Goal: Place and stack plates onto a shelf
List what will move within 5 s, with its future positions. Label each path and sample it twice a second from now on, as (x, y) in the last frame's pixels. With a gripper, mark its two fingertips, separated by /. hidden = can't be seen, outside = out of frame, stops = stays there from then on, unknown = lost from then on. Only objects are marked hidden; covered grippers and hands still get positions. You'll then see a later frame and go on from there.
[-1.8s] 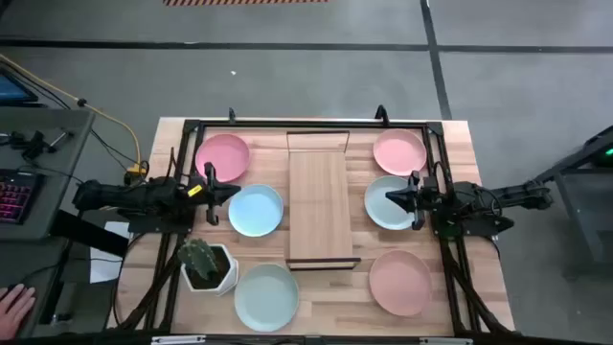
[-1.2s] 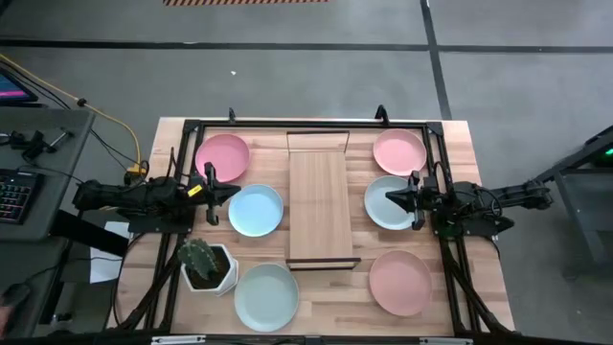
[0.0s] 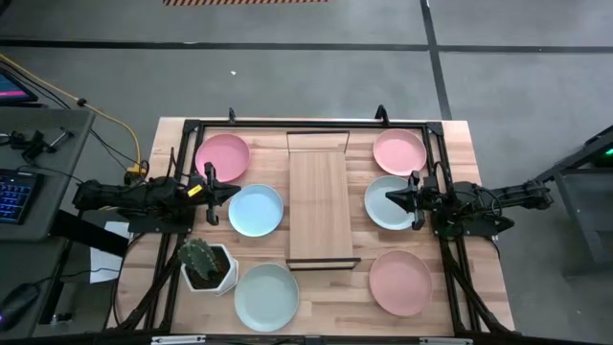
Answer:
robot's right gripper: (386, 195)/(386, 195) (386, 195)/(386, 195) (386, 195)/(386, 195) (386, 195)/(386, 195) (387, 194)/(387, 194) (396, 165)/(396, 164) (383, 165)/(390, 162) (375, 160)/(383, 156) (377, 166)/(385, 162) (382, 164)/(382, 163) (384, 167)/(384, 167)

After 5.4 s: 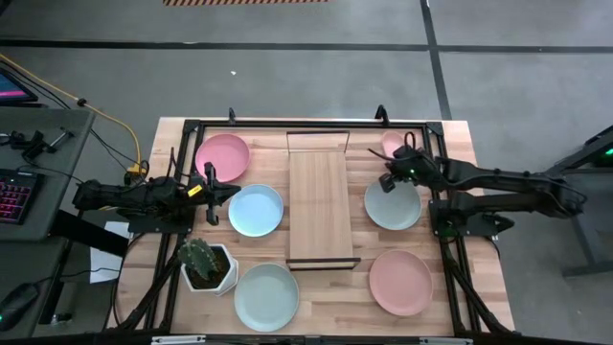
light pink plate: (397, 150) (379, 157) (357, 163) (333, 171) (321, 172) stops
robot's right gripper: (386, 164)/(386, 164) (378, 163)/(378, 163) (348, 208)/(348, 208) (324, 200)/(324, 200) (316, 198)/(316, 198) (316, 194)/(316, 194) (312, 196)/(313, 189) (333, 185)/(336, 177) (362, 164)/(365, 161) (356, 165)/(356, 165) (352, 165)/(352, 165)

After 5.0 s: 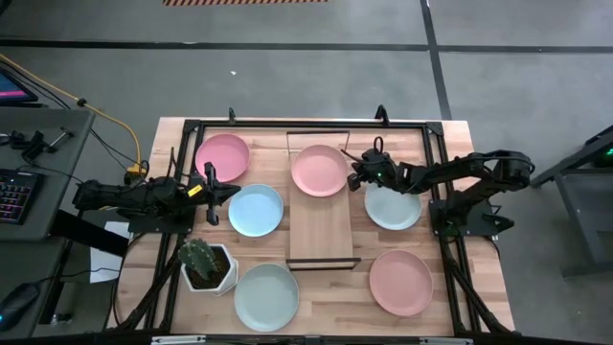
robot's left gripper: (241, 188)/(241, 188) (241, 188)/(241, 188) (241, 188)/(241, 188) (241, 188)/(241, 188) (241, 188)/(241, 188) (241, 188)/(241, 188) (234, 174)/(234, 174) (241, 159)/(247, 165) (239, 167)/(247, 173) (236, 167)/(245, 172) (234, 168)/(242, 173)
robot's right gripper: (352, 165)/(352, 165) (349, 166)/(349, 166) (348, 167)/(348, 167) (347, 166)/(347, 166) (355, 157)/(355, 157) (367, 160)/(367, 160) (369, 169)/(369, 169) stops

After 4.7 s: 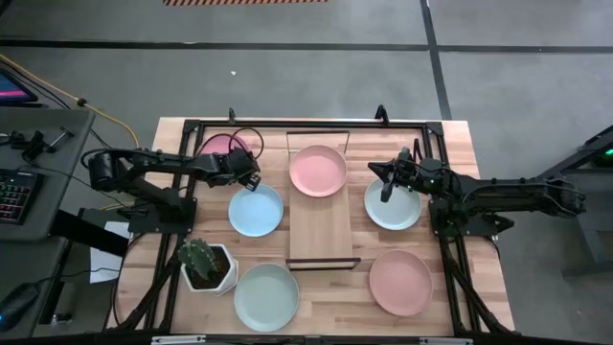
bright pink plate: (223, 157) (222, 153) (240, 163) (274, 177) (309, 171) (315, 170) stops
robot's left gripper: (236, 167)/(245, 172) (236, 168)/(240, 171) (241, 168)/(241, 168) (275, 203)/(275, 203) (305, 193)/(305, 193) (312, 189)/(312, 189) (315, 190)/(314, 193) (313, 183)/(313, 194) (300, 188)/(302, 199) (286, 181)/(288, 191) (286, 184)/(287, 194)
robot's right gripper: (368, 165)/(368, 165) (369, 164)/(369, 164) (369, 163)/(369, 163) (370, 162)/(370, 162) (370, 164)/(370, 164) (370, 165)/(370, 165) (370, 164)/(370, 164) (370, 164)/(370, 164) (371, 172)/(374, 168) (393, 183)/(399, 179) (401, 183)/(408, 181)

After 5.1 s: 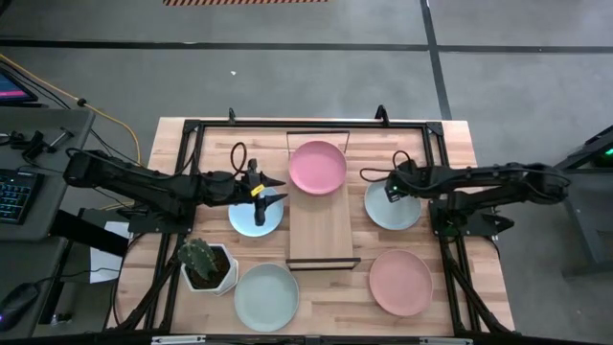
pale grey-blue plate: (393, 202) (391, 199) (381, 193) (379, 210) (388, 198) (371, 201) (351, 217) (330, 233) (325, 237) stops
robot's right gripper: (401, 184)/(408, 182) (402, 187)/(408, 184) (403, 185)/(403, 185) (400, 193)/(400, 193) (410, 181)/(410, 181) (400, 172)/(400, 172) (366, 198)/(366, 198) (346, 209)/(346, 209) (336, 210)/(338, 208) (348, 212)/(352, 204) (364, 234)/(364, 233)

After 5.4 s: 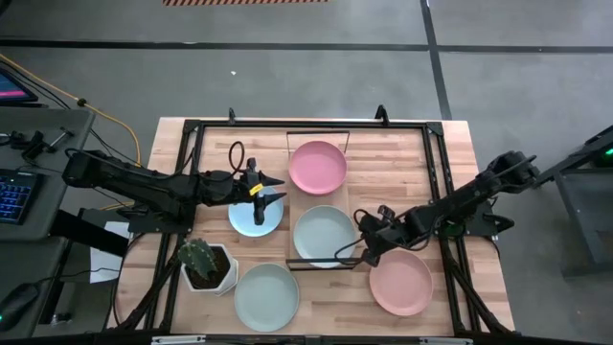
robot's right gripper: (361, 237)/(362, 237) (355, 240)/(355, 240) (352, 241)/(352, 241) (348, 236)/(348, 236) (332, 224)/(332, 224) (329, 223)/(329, 223) (330, 214)/(330, 214) (330, 209)/(330, 209) (344, 204)/(344, 204) (358, 229)/(358, 229) (353, 234)/(353, 234)

